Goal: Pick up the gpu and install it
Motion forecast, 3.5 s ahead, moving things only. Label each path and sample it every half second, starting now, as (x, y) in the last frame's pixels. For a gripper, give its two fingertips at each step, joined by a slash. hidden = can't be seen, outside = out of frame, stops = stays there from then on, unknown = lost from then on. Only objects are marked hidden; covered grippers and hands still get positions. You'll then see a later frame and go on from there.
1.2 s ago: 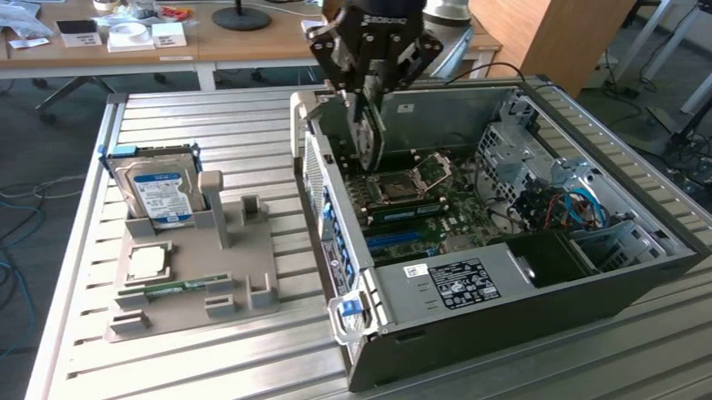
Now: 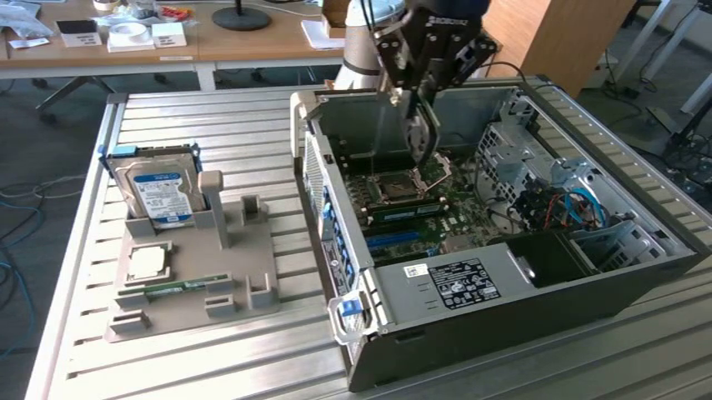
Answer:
graphics card: (415, 118) (426, 117) (436, 115) (448, 113) (466, 109) (481, 106) (495, 103) (507, 100)
gripper: (415, 114)/(402, 115) (432, 113)/(419, 114) (438, 113)/(425, 113) (451, 112)/(438, 112) (470, 110)/(458, 110) (485, 109)/(473, 109) (500, 108)/(489, 108) (515, 107)/(504, 107)

